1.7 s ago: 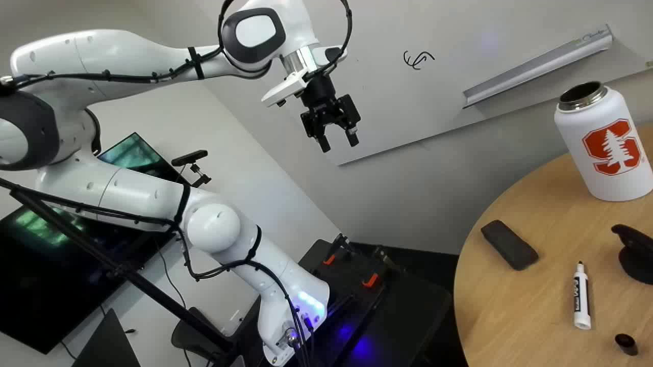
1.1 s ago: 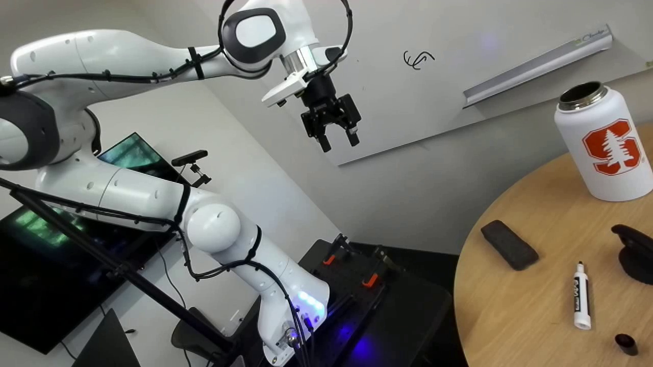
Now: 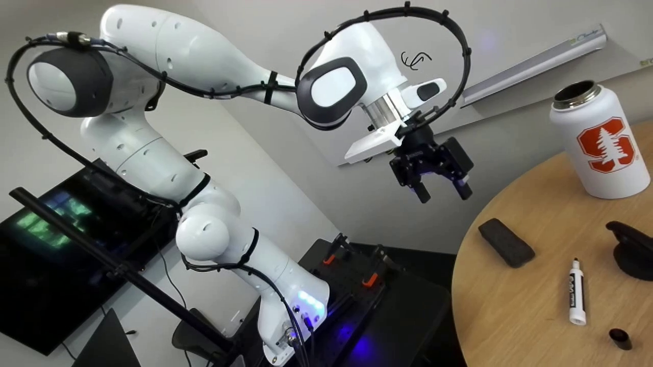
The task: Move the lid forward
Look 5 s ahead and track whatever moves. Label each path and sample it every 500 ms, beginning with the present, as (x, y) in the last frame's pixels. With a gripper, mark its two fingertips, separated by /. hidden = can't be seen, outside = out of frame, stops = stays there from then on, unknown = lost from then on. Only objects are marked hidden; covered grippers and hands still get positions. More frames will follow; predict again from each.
black bottle lid: (640, 255) (640, 255) (640, 255) (640, 255) (640, 255) (640, 255) (640, 255) (647, 252) hidden (622, 255) (600, 253)
gripper: (467, 196)/(429, 200) (465, 188)/(427, 194) (495, 192)/(453, 203) (542, 228)/(490, 234) (559, 229)/(503, 236) (606, 213)/(541, 231) (650, 216)/(582, 241) outside/(638, 249) outside outside (605, 255)/(587, 260)

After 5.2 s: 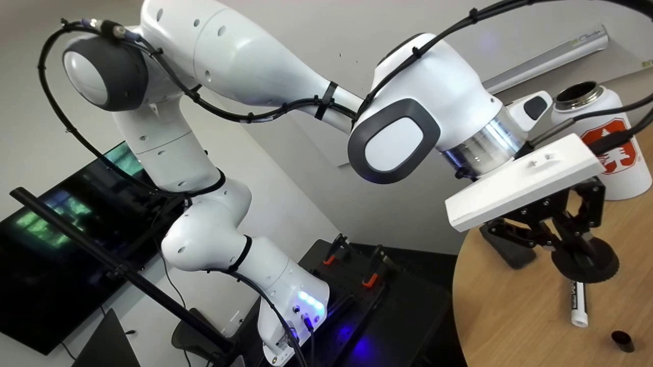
black bottle lid: (584, 252) (557, 277) (515, 322) (495, 327) (497, 331) (501, 324) (515, 326) stops
gripper: (593, 252)/(575, 258) (568, 278)/(552, 283) (522, 328)/(507, 332) (486, 326)/(474, 331) (505, 340)/(492, 345) (504, 327)/(493, 333) (520, 330)/(509, 336) (534, 319)/(497, 337) (505, 263)/(461, 291) (477, 206)/(439, 228) (457, 177)/(422, 198)

